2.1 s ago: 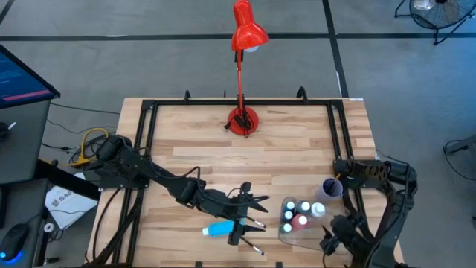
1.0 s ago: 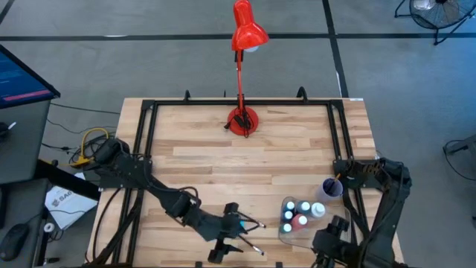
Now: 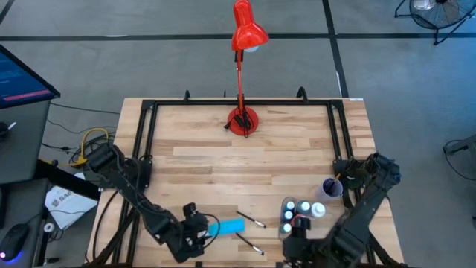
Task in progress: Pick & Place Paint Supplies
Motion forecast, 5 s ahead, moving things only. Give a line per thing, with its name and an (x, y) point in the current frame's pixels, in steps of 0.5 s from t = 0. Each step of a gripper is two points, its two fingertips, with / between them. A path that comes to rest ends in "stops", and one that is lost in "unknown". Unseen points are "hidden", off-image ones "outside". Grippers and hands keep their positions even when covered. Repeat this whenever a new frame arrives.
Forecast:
robot's left gripper: (210, 221)/(212, 234) (206, 225)/(208, 239) (202, 226)/(204, 239) (201, 228)/(202, 241) (201, 228)/(202, 242) (201, 228)/(202, 242) (201, 229)/(202, 242) (212, 217)/(214, 229) (217, 209)/(220, 221) stops
robot's right gripper: (284, 260)/(284, 241) (264, 244)/(263, 226) (249, 239)/(247, 223) (238, 231)/(237, 216) (255, 225)/(256, 210) (257, 231)/(259, 216) (261, 230)/(262, 216) (261, 229)/(263, 215) (261, 227)/(263, 216) (262, 222)/(262, 222) (265, 219)/(265, 219)

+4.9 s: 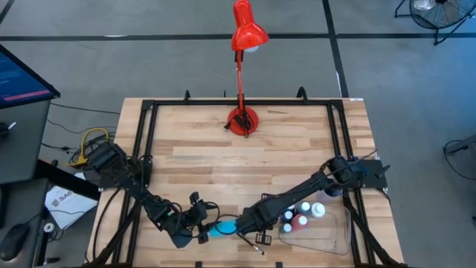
black paintbrush: hidden hidden (255, 185) (304, 201) hidden hidden hidden hidden hidden (329, 184) (329, 184)
robot's left gripper: (218, 208)/(221, 220) (218, 212)/(221, 224) (218, 214)/(220, 227) (217, 215)/(219, 228) (218, 213)/(220, 226) (218, 213)/(220, 226) (218, 213)/(220, 226) (218, 214)/(220, 226) (218, 214)/(220, 226) (220, 215)/(222, 227) (227, 204)/(231, 215)
robot's right gripper: (265, 221)/(265, 221) (271, 206)/(271, 206) (267, 193)/(267, 193) (312, 211)/(312, 211) (367, 213)/(367, 213) (360, 208)/(360, 208) (351, 202)/(351, 202) (345, 198)/(345, 198) (337, 195)/(344, 193) (320, 179)/(329, 176) (296, 161)/(295, 152)

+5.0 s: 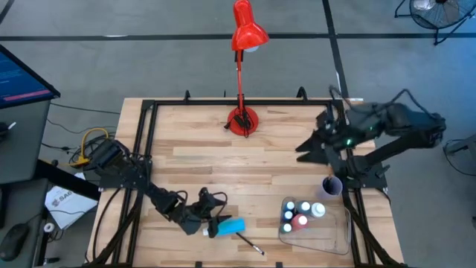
blue paint bottle: (225, 228) (225, 228) (225, 228) (225, 229) (225, 226) (225, 226) (225, 224) (223, 220) (219, 218) (216, 220) (221, 225)
robot's left gripper: (227, 204)/(231, 215) (227, 224)/(227, 236) (223, 223)/(222, 236) (216, 227)/(216, 240) (218, 222)/(219, 235) (221, 216)/(222, 229) (216, 224)/(217, 237) (204, 232)/(204, 246) (203, 242)/(202, 256) (207, 219)/(210, 227) (215, 223)/(217, 232)
robot's right gripper: (296, 161)/(295, 152) (260, 218)/(259, 203) (235, 220)/(236, 206) (229, 225)/(229, 211) (233, 231)/(232, 218) (235, 232)/(234, 219) (234, 227)/(235, 213) (232, 225)/(232, 216) (225, 224)/(226, 215) (225, 227)/(225, 216) (225, 232)/(225, 221)

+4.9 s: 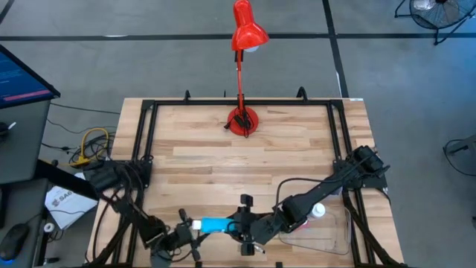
blue paint bottle: (217, 225) (238, 225) (251, 229) (244, 222) (241, 221) (246, 225) (253, 226) (260, 227) (267, 227) (269, 223) (269, 222)
robot's left gripper: (210, 219)/(213, 228) (224, 239)/(222, 250) (241, 220)/(237, 238) (246, 215)/(239, 240) (246, 215)/(241, 233) (251, 220)/(248, 230) (253, 221)/(250, 229) (272, 223)/(269, 231) (274, 225)/(270, 233) (275, 218)/(273, 227) (275, 218)/(272, 226)
robot's right gripper: (225, 231)/(225, 220) (247, 232)/(247, 220) (256, 235)/(255, 221) (248, 227)/(248, 213) (243, 223)/(244, 209) (251, 230)/(251, 211) (268, 233)/(267, 212) (272, 227)/(272, 208) (271, 238)/(269, 219) (263, 233)/(263, 215) (268, 230)/(269, 215)

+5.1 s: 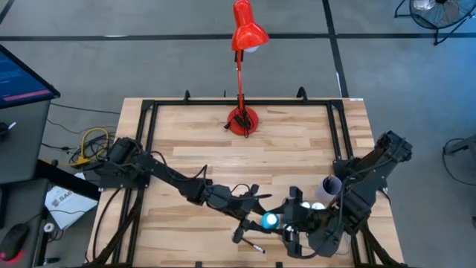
blue paint bottle: (269, 222) (269, 223) (270, 221) (274, 220) (292, 226) (311, 232) (322, 234) (322, 230) (322, 227) (316, 224) (312, 222)
robot's left gripper: (274, 218)/(272, 226) (274, 218)/(272, 226) (275, 219)/(273, 226) (275, 218)/(273, 225) (270, 218)/(265, 232) (257, 205)/(255, 220) (254, 203)/(251, 218) stops
robot's right gripper: (267, 229)/(269, 215) (269, 232)/(270, 218) (270, 241)/(271, 217) (265, 228)/(266, 213) (275, 234)/(276, 221) (299, 239)/(301, 227) (319, 236)/(323, 225) (314, 238)/(318, 228) (316, 226)/(321, 218) (310, 224)/(315, 216) (304, 222)/(310, 215)

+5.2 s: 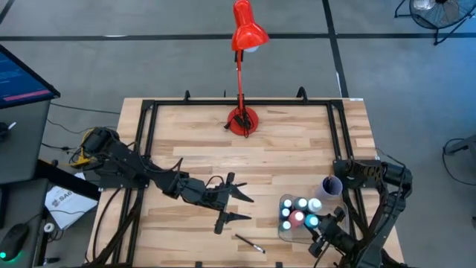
black paintbrush: (250, 243) (250, 243) (250, 243) (250, 243) (250, 243) (250, 243) (251, 241) (252, 237) (253, 235) (254, 233) (254, 232)
robot's left gripper: (254, 202)/(252, 217) (254, 202)/(252, 217) (254, 203)/(251, 217) (246, 220)/(243, 231) (245, 231)/(243, 240) (243, 234)/(241, 242) (243, 234)/(243, 235) (243, 233)/(243, 233) stops
robot's right gripper: (304, 222)/(309, 214) (302, 225)/(314, 209) (300, 234)/(311, 216) (281, 255)/(286, 233) (270, 258)/(272, 237) (265, 257)/(267, 237) (261, 252)/(263, 233) (262, 251)/(262, 233) (265, 243)/(265, 226) stops

